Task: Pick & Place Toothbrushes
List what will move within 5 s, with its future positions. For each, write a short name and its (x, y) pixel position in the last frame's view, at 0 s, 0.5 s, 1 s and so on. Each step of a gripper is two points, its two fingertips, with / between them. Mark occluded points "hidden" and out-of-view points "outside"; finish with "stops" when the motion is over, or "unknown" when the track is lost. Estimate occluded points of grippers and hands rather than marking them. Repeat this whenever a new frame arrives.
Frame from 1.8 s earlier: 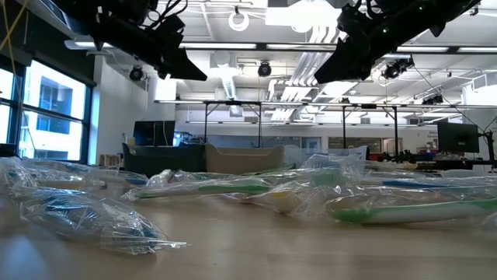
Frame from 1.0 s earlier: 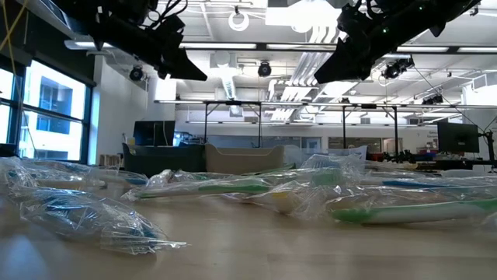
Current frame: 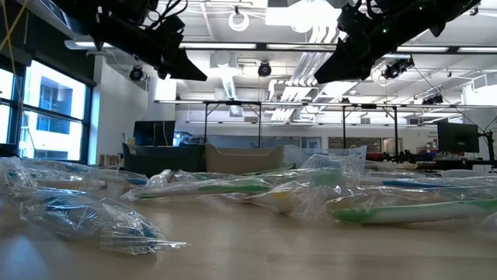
robot's left gripper: (207, 78)/(207, 78) (207, 78)/(207, 78) (207, 78)/(207, 78) (207, 77)/(207, 77) (193, 77)/(193, 77) stops
robot's right gripper: (314, 79)/(318, 83) (314, 79)/(318, 83) (314, 79)/(318, 83) (314, 77)/(317, 81) (311, 72)/(315, 77) (321, 79)/(324, 83) (338, 90)/(342, 97) (344, 94)/(347, 100) (350, 99)/(356, 106) (381, 104)/(389, 114) (454, 130)/(465, 138)

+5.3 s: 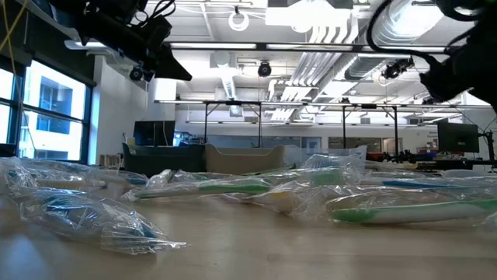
wrapped grey-white toothbrush: (485, 177) (485, 177) (485, 177) (484, 149) (453, 95) (351, 64) (287, 79) (270, 92) (254, 99) (247, 119) (248, 135)
robot's left gripper: (191, 78)/(191, 78) (191, 78)/(191, 78) (191, 78)/(191, 78) (191, 78)/(191, 78) (191, 78)/(191, 78) (192, 80)/(192, 80) (201, 88)/(201, 88) (204, 92)/(204, 92) (201, 93)/(201, 93) (197, 80)/(197, 80) (196, 82)/(196, 82)
robot's right gripper: outside outside outside outside (480, 87)/(480, 88) (339, 72)/(339, 73) (279, 83)/(279, 83) (265, 99)/(266, 99) (253, 97)/(253, 97) (248, 127)/(249, 127) (253, 147)/(253, 147)

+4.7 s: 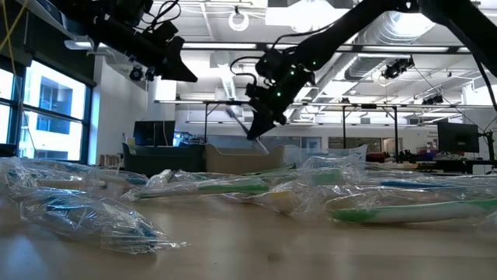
robot's left gripper: (197, 80)/(197, 80) (196, 82)/(196, 82) (196, 82)/(196, 82) (196, 82)/(196, 82) (190, 93)/(190, 93) (192, 92)/(192, 92) (195, 90)/(195, 90) (192, 91)/(192, 91) (178, 110)/(178, 110) (179, 109)/(179, 109) (173, 106)/(173, 106)
robot's right gripper: (249, 139)/(250, 139) (254, 149)/(255, 149) (253, 149)/(257, 149) (247, 117)/(251, 118) (246, 79)/(252, 82) (259, 63)/(263, 66) (267, 98)/(267, 99) (285, 99)/(285, 99) (290, 91)/(290, 91) stops

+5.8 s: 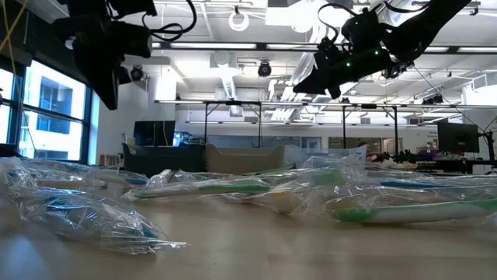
wrapped blue toothbrush: (92, 219) (92, 219) (92, 219) (92, 219) (92, 219) (92, 219) (92, 219) (96, 220) (105, 223) (109, 224) (109, 224)
robot's left gripper: (113, 107)/(113, 107) (111, 111)/(109, 108) (106, 130)/(96, 122) (86, 147)/(75, 141) (93, 160)/(83, 156) (95, 161)/(85, 156) (90, 164)/(76, 160) (93, 168)/(80, 167) (88, 178)/(75, 178) (88, 178)/(76, 178) (79, 177)/(76, 177)

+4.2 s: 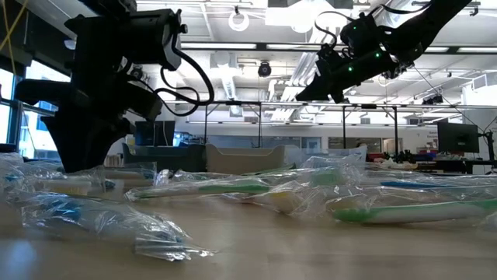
wrapped blue-white toothbrush: (82, 178) (82, 178) (85, 163) (116, 110) (147, 118) (182, 118) (208, 111) (227, 100) (238, 93) (246, 84) (251, 78)
robot's left gripper: (88, 178)/(76, 178) (85, 178)/(75, 178) (86, 167)/(85, 167) (130, 117)/(129, 116) (157, 122)/(156, 122) (168, 127)/(167, 127) (234, 92)/(235, 92) (234, 102)/(235, 102) (243, 90)/(243, 89) (254, 73)/(254, 72) (255, 73)/(255, 73)
robot's right gripper: (296, 99)/(296, 99) (296, 99)/(296, 99) (296, 99)/(296, 99) (296, 99)/(296, 99) (301, 109)/(301, 109) (301, 110)/(301, 110) (298, 107)/(298, 107) (286, 91)/(286, 91) (279, 62)/(280, 64) (272, 61)/(275, 67) (258, 63)/(260, 69)

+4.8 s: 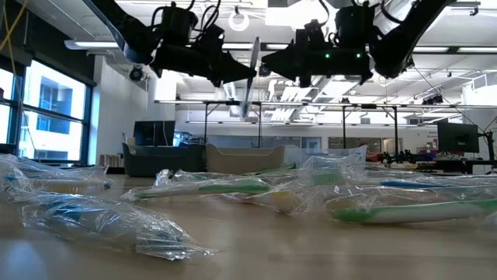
wrapped blue-white toothbrush: (251, 78) (251, 77) (252, 73) (253, 74) (252, 75) (252, 75) (253, 77) (255, 82) (253, 88) (246, 106) (246, 124)
robot's left gripper: (255, 73)/(256, 73) (255, 73)/(255, 73) (257, 68)/(257, 68) (258, 69)/(258, 69) (257, 70)/(258, 70) (257, 74)/(258, 71) (256, 76)/(258, 70) (251, 84)/(253, 79) (206, 81)/(208, 75) (203, 90)/(204, 84) (203, 94)/(204, 88)
robot's right gripper: (262, 61)/(265, 67) (255, 56)/(257, 62) (251, 54)/(253, 60) (252, 57)/(254, 60) (253, 58)/(253, 59) (253, 58)/(253, 59) (254, 62)/(254, 63) (255, 66)/(256, 66) (250, 76)/(251, 76) (240, 91)/(240, 91) (238, 120)/(239, 121)

